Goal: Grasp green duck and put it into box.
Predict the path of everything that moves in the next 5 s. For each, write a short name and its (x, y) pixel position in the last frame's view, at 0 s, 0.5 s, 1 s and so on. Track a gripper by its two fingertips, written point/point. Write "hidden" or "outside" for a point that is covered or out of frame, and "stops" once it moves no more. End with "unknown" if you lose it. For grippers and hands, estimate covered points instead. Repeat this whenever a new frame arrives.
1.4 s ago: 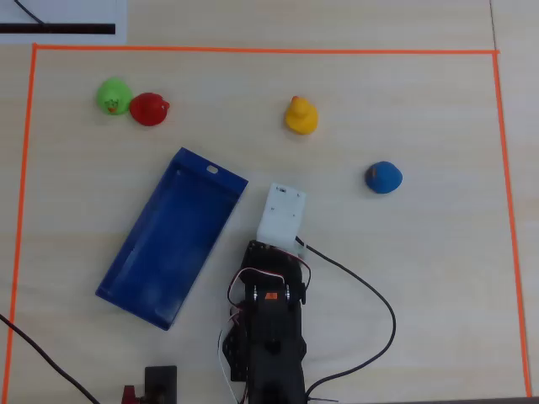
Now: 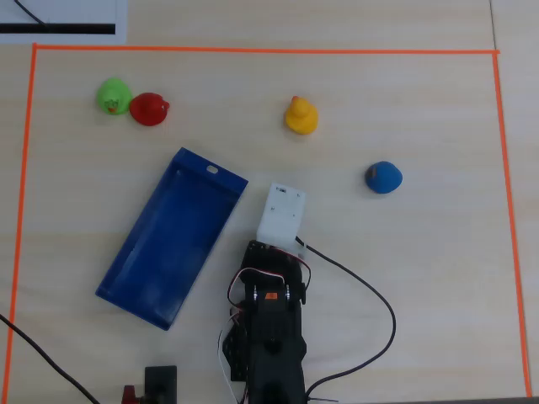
gripper: (268, 248)/(263, 246) (266, 248)/(260, 246) (274, 245)/(270, 244) (255, 176)/(217, 164) (189, 118)/(148, 106) (154, 104)/(115, 95) (127, 107)/(88, 100) (123, 100)/(85, 93) (119, 93)/(81, 87) (130, 92)/(93, 85) (129, 95)/(97, 88)

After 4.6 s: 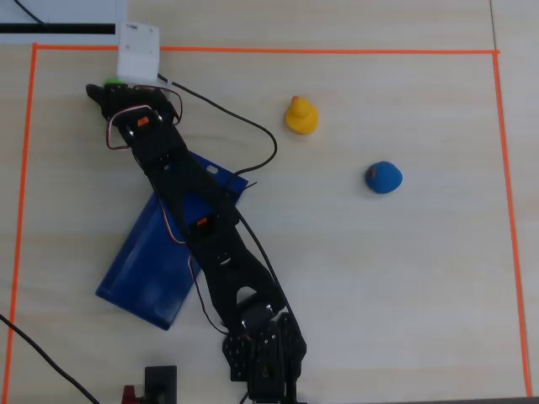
green rubber duck: (115, 95) (116, 95) (111, 98) (106, 111) (116, 165) (164, 209) hidden (188, 247) stops
gripper: (131, 91)/(94, 84) (129, 95)/(104, 90) (126, 97)/(120, 96) (103, 107)/(95, 105) (120, 175)/(112, 175) (177, 219)/(170, 219) (191, 240)/(179, 240) (196, 222)/(190, 222) (246, 170)/(246, 170) (263, 189)/(263, 189) (262, 233)/(262, 233)

